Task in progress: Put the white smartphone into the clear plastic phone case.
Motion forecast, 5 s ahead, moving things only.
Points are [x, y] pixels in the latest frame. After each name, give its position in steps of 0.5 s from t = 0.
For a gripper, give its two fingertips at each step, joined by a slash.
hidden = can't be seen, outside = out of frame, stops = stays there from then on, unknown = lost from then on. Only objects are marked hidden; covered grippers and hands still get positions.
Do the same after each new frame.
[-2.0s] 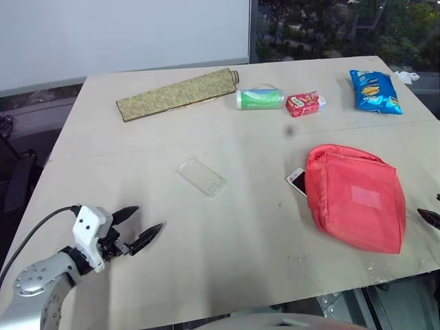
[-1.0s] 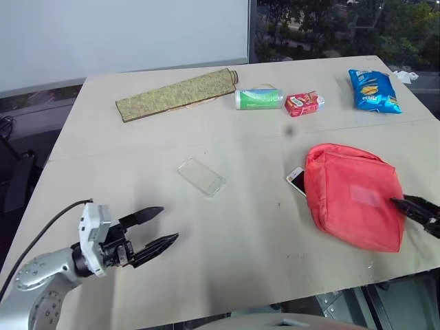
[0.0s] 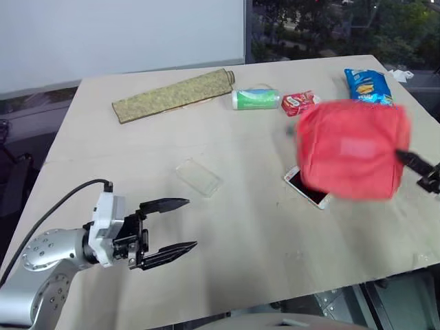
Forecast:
red fabric pouch: [353, 149] [382, 122] [388, 117] [391, 117] [389, 117] [384, 116] [388, 118] [395, 121] [386, 118] stops
clear plastic phone case: [198, 177] [201, 177] [202, 177] [204, 177] [199, 182] [199, 188] [203, 190] [215, 188] [255, 201] stops
left gripper: [190, 201]/[198, 242] [190, 194]/[201, 230] [194, 187]/[203, 213] [203, 184]/[204, 197] [221, 185]/[222, 194] [247, 178]/[252, 200] [203, 189]/[209, 217] [225, 197]/[225, 199] [269, 201]/[270, 219] [251, 176]/[254, 209] [245, 175]/[250, 209]
right gripper: [397, 152]/[395, 151] [395, 167]/[392, 167] [367, 188]/[360, 200] [322, 184]/[316, 214] [312, 181]/[305, 213] [311, 177]/[302, 207] [309, 177]/[301, 208] [306, 179]/[300, 211] [318, 175]/[309, 206] [320, 181]/[303, 200] [315, 184]/[302, 199]

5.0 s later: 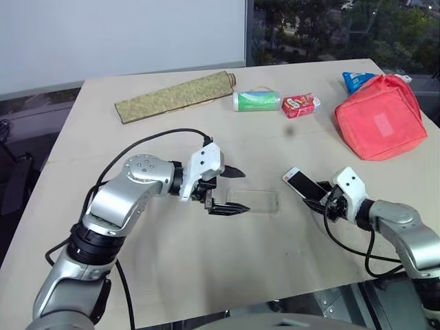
white smartphone: [308, 189] [296, 177] [295, 177] [294, 175] [291, 177] [278, 186] [277, 199] [277, 200] [276, 200] stops
left gripper: [245, 175]/[250, 209] [250, 173]/[252, 189] [246, 181]/[246, 184] [242, 180]/[242, 183] [240, 177]/[240, 179] [252, 175]/[252, 178] [256, 196]/[256, 199] [255, 200]/[255, 203] [253, 195]/[253, 197] [250, 189]/[250, 192] [235, 181]/[235, 184]
right gripper: [315, 184]/[302, 199] [299, 167]/[295, 188] [298, 166]/[291, 194] [301, 168]/[297, 188] [298, 170]/[296, 190] [286, 175]/[287, 201] [284, 186]/[287, 212] [288, 190]/[290, 212] [297, 195]/[299, 209] [307, 201]/[307, 207] [305, 201]/[305, 204]

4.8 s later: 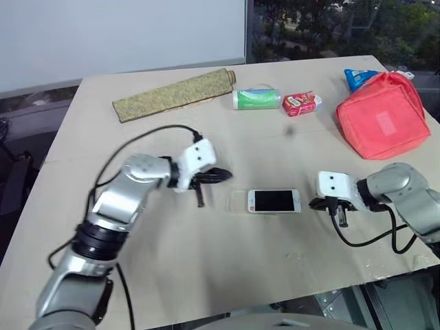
red fabric pouch: [383, 116] [387, 118] [388, 118] [386, 118] [387, 118] [391, 120] [392, 120] [392, 120] [388, 118] [383, 118] [374, 122]
white smartphone: [274, 201] [271, 200] [269, 199] [267, 197] [266, 197] [266, 197] [266, 196] [265, 195] [262, 195] [260, 195] [256, 196]
clear plastic phone case: [254, 202] [263, 201] [265, 200] [264, 199] [264, 199] [265, 198] [265, 198] [265, 197] [262, 197] [260, 197] [256, 197]
left gripper: [232, 174]/[232, 177] [239, 192]/[239, 195] [243, 190]/[243, 193] [243, 174]/[243, 177] [241, 185]/[241, 188] [239, 192]/[239, 195] [239, 193]/[239, 196] [241, 180]/[241, 182] [278, 192]/[278, 195] [264, 198]/[264, 201] [258, 199]/[258, 202]
right gripper: [309, 203]/[309, 206] [299, 199]/[299, 202] [299, 193]/[299, 196] [306, 184]/[306, 187] [299, 190]/[299, 193] [293, 197]/[293, 199] [290, 195]/[290, 198] [288, 186]/[288, 189] [276, 195]/[276, 198] [281, 193]/[281, 196] [276, 192]/[276, 195]

